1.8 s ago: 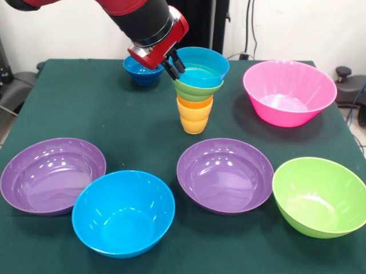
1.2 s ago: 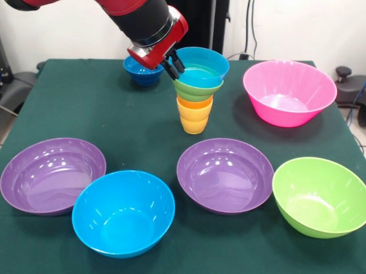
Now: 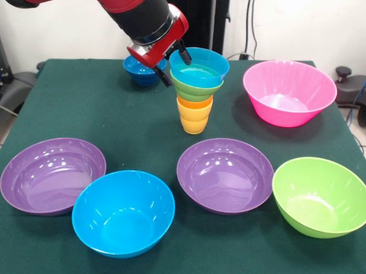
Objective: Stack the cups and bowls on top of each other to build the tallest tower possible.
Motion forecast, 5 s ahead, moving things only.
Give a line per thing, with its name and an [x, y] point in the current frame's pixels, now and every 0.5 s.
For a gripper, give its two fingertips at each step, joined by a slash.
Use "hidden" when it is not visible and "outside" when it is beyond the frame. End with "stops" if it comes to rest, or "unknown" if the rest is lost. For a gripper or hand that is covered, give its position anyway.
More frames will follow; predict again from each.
gripper: [189, 65]/[175, 81] [188, 59]/[173, 75] [186, 62]/[169, 78] [201, 69]/[183, 86] [247, 66]/[228, 84] [295, 56]/[276, 74] [307, 62]/[285, 79] [304, 86]/[281, 101] [303, 103]/[280, 116] [304, 110]/[280, 122] [301, 110]/[278, 122]

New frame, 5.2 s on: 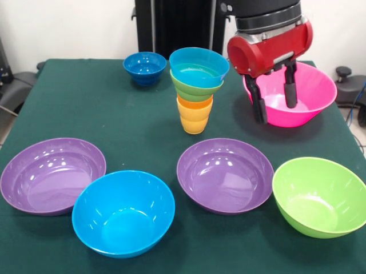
large pink bowl: [289, 93] [289, 93] [289, 93] [289, 93] [289, 93] [289, 93] [289, 93] [289, 93] [289, 93] [293, 90] [295, 87]
gripper: [294, 108]/[273, 119] [276, 103]/[257, 114] [275, 95]/[258, 106] [282, 88]/[266, 98] [296, 96]/[283, 106] [302, 102]/[292, 110] [291, 100]/[281, 108] [280, 107]/[271, 115] [269, 112]/[260, 120] [268, 106]/[261, 114] [276, 93]/[271, 101]

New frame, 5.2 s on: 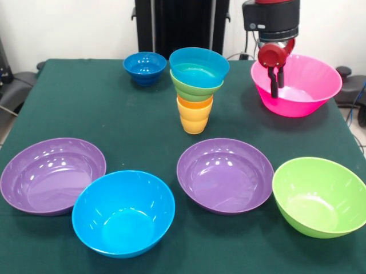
large pink bowl: [296, 85] [296, 85] [295, 82] [293, 77] [297, 72] [300, 78] [300, 78] [300, 78] [301, 77] [302, 76] [304, 76]
gripper: [281, 87]/[277, 95] [284, 85]/[280, 93] [292, 90]/[288, 97] [289, 97]/[284, 103] [284, 97]/[278, 104] [284, 85]/[278, 92] [284, 83]/[278, 90] [285, 84]/[279, 91] [282, 86]/[276, 93] [278, 88]/[272, 95] [278, 89]/[276, 91]

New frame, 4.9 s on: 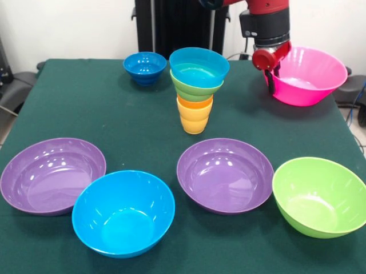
large pink bowl: [304, 76] [307, 77] [310, 80] [316, 73] [326, 58] [334, 43] [353, 38] [361, 31] [356, 32] [347, 39] [341, 44]
gripper: [277, 89]/[276, 91] [282, 89]/[280, 90] [288, 85]/[288, 85] [299, 74]/[299, 74] [309, 61]/[309, 61] [323, 49]/[323, 49] [336, 41]/[336, 41] [346, 35]/[346, 35] [342, 35]/[342, 35] [320, 48]/[320, 48] [304, 59]/[304, 59]

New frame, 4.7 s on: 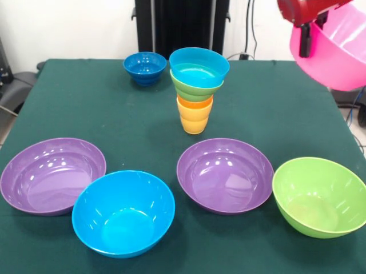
large pink bowl: [343, 43] [340, 42] [340, 31] [339, 31] [333, 30] [326, 23] [323, 12] [326, 11] [316, 21] [310, 19] [306, 22]
gripper: [312, 54]/[312, 54] [301, 58]/[301, 58] [300, 48]/[300, 48] [296, 47]/[296, 47] [292, 51]/[292, 51] [280, 45]/[280, 45] [284, 31]/[284, 31] [286, 34]/[286, 34] [278, 49]/[278, 49] [271, 49]/[271, 49] [273, 51]/[273, 51]

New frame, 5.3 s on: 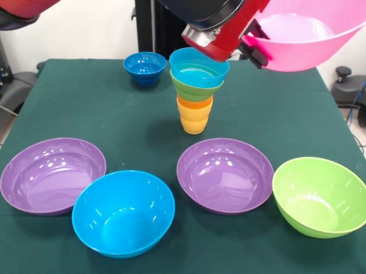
large pink bowl: [304, 24] [286, 36] [265, 42] [254, 42] [240, 38] [209, 23] [190, 14] [192, 19] [200, 29] [208, 28] [209, 27]
gripper: [271, 58]/[271, 58] [246, 74]/[246, 74] [224, 80]/[224, 80] [215, 80]/[215, 80] [198, 71]/[198, 71] [173, 55]/[173, 55] [154, 41]/[154, 41] [158, 48]/[158, 48] [168, 58]/[168, 58] [177, 57]/[177, 57] [176, 61]/[176, 61]

